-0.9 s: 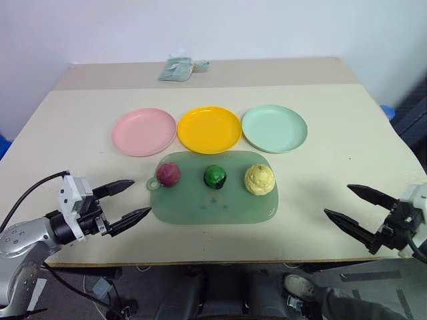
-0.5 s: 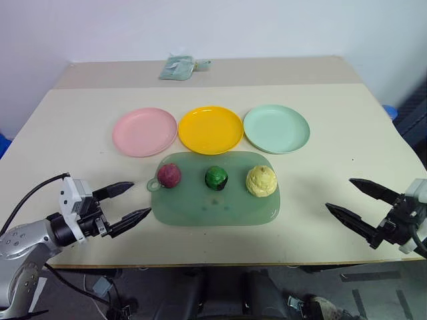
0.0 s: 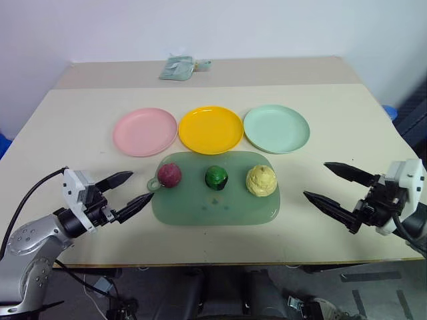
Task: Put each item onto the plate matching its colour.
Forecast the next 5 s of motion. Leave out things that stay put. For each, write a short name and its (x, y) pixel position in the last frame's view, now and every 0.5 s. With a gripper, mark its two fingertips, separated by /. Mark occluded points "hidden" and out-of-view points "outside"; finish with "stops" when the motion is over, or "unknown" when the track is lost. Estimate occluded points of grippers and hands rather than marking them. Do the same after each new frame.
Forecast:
dark red fruit: (168, 175) (168, 175) (168, 170) (149, 125) (141, 120) (145, 118) (142, 118) stops
green lime with black patch: (216, 177) (216, 177) (216, 177) (219, 176) (219, 176) (219, 176) (216, 177) (216, 177) (214, 176) (216, 144) (218, 105)
left gripper: (133, 172)/(154, 193) (150, 160)/(172, 174) (155, 164)/(179, 173) (140, 124)/(161, 128) (131, 117)/(155, 120) (149, 140)/(171, 153) (156, 188)/(164, 218) (162, 199)/(166, 234) (161, 206)/(165, 242) (160, 209)/(165, 245) (160, 211)/(167, 247)
right gripper: (324, 163)/(303, 192) (295, 157)/(281, 191) (291, 157)/(276, 191) (288, 149)/(272, 183) (278, 132)/(260, 164) (252, 141)/(236, 171) (231, 146)/(219, 177) (228, 147)/(216, 177) (211, 155)/(202, 186) (208, 128)/(201, 152) (210, 92)/(203, 108)

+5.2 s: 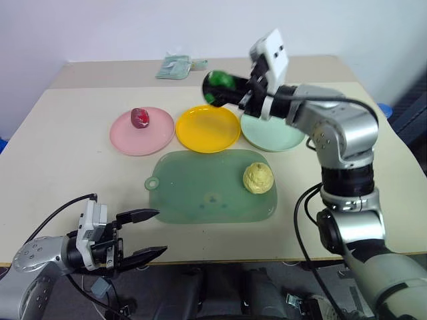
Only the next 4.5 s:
dark red fruit: (139, 118) (130, 121) (129, 121) (133, 120) (132, 120) stops
green lime with black patch: (219, 89) (260, 101) (274, 118) (285, 119) (284, 119) (283, 119) (281, 119) stops
yellow pear: (258, 178) (251, 176) (250, 176) (253, 177) (252, 177) (250, 174) (234, 155) (206, 120) (193, 124) (180, 123)
left gripper: (160, 212)/(167, 247) (163, 211)/(173, 245) (163, 209)/(175, 242) (167, 201)/(176, 233) (166, 205)/(171, 241) (166, 208)/(173, 243) (161, 199)/(174, 228) (150, 175)/(174, 191) (141, 175)/(168, 189) (133, 171)/(158, 187)
right gripper: (210, 77)/(204, 90) (253, 92)/(244, 98) (268, 106)/(254, 114) (281, 114)/(263, 130) (265, 148)/(249, 167) (253, 158)/(238, 177) (238, 140)/(223, 156) (211, 108)/(195, 121) (218, 118)/(200, 132) (274, 143)/(255, 163)

